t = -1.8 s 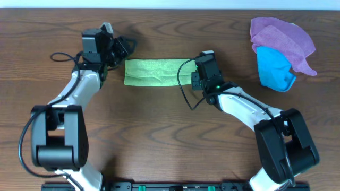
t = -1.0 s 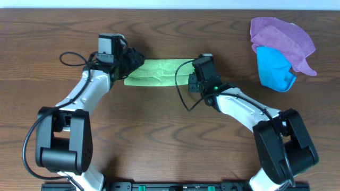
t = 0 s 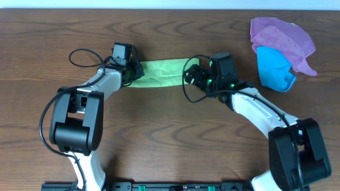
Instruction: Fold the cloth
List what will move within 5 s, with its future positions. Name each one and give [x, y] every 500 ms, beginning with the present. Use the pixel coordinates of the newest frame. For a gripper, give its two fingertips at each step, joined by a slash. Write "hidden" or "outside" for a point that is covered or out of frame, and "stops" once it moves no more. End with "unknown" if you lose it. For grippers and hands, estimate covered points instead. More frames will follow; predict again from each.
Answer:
green cloth: [162, 73] [161, 73] [161, 72] [161, 72] [158, 72] [152, 72] [148, 72] [145, 71] [141, 71] [139, 72] [137, 73]
robot's left gripper: [137, 72]/[138, 72] [137, 73]/[137, 72] [137, 73]/[137, 72] [137, 73]/[137, 73] [137, 74]/[137, 73] [137, 73]/[137, 73] [138, 74]/[138, 73] [130, 65]/[130, 65] [105, 63]/[106, 63] [98, 64]/[99, 64] [98, 64]/[99, 64]
robot's right gripper: [184, 73]/[201, 84] [185, 75]/[197, 85] [183, 66]/[191, 75] [187, 71]/[187, 71] [184, 67]/[184, 67] [166, 62]/[166, 62] [157, 63]/[157, 63] [153, 57]/[153, 57] [140, 62]/[140, 62] [134, 63]/[134, 63] [133, 66]/[133, 66]

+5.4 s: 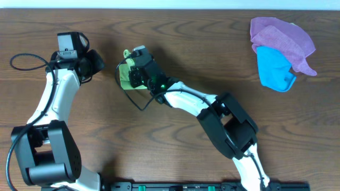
robot's left gripper: [98, 63]/[98, 63] [97, 63]/[98, 63] [88, 63]/[88, 63] [85, 61]/[85, 61] [82, 61]/[85, 58] [88, 73]/[101, 60] [103, 89]/[112, 74] [124, 98]/[131, 80] [126, 96]/[132, 77] [130, 87]/[134, 75] [134, 77]/[134, 77]
robot's right gripper: [131, 68]/[131, 68] [121, 75]/[128, 71] [114, 84]/[122, 79] [109, 95]/[119, 89] [114, 93]/[129, 84] [153, 78]/[177, 69] [195, 93]/[222, 86] [222, 117]/[250, 115] [220, 122]/[246, 119] [218, 124]/[243, 120] [216, 131]/[241, 127]

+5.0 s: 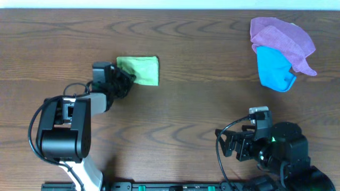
green cloth: [138, 70] [125, 42] [110, 27] [106, 29] [102, 32] [99, 37] stops
robot's left gripper: [135, 76]/[135, 75] [121, 32]/[122, 32] [109, 31]/[109, 30] [106, 24]/[106, 23] [97, 35]/[97, 34] [92, 44]/[98, 33] [86, 49]/[96, 32] [81, 39]/[93, 22] [71, 29]/[85, 11] [51, 43]/[74, 27] [44, 61]/[76, 52]

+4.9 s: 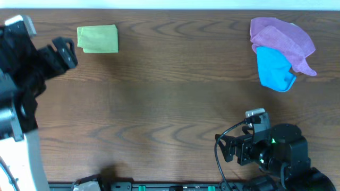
robot's left gripper: [42, 54]/[73, 44] [66, 99]/[98, 97] [82, 117]/[112, 122] [86, 122]/[115, 128] [87, 126]/[114, 130] [89, 129]/[116, 133] stops
robot's right gripper: [216, 136]/[241, 129] [216, 136]/[241, 129] [216, 136]/[241, 129] [216, 136]/[241, 129] [216, 136]/[241, 129] [216, 136]/[241, 129] [216, 136]/[241, 129] [216, 136]/[241, 129] [220, 133]/[246, 128] [232, 113]/[260, 110] [232, 118]/[260, 115]

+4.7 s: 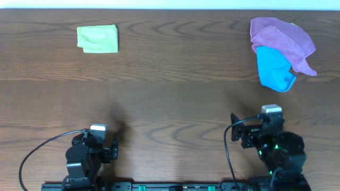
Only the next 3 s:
robot's right gripper: [232, 114]/[260, 111] [234, 120]/[261, 118] stops

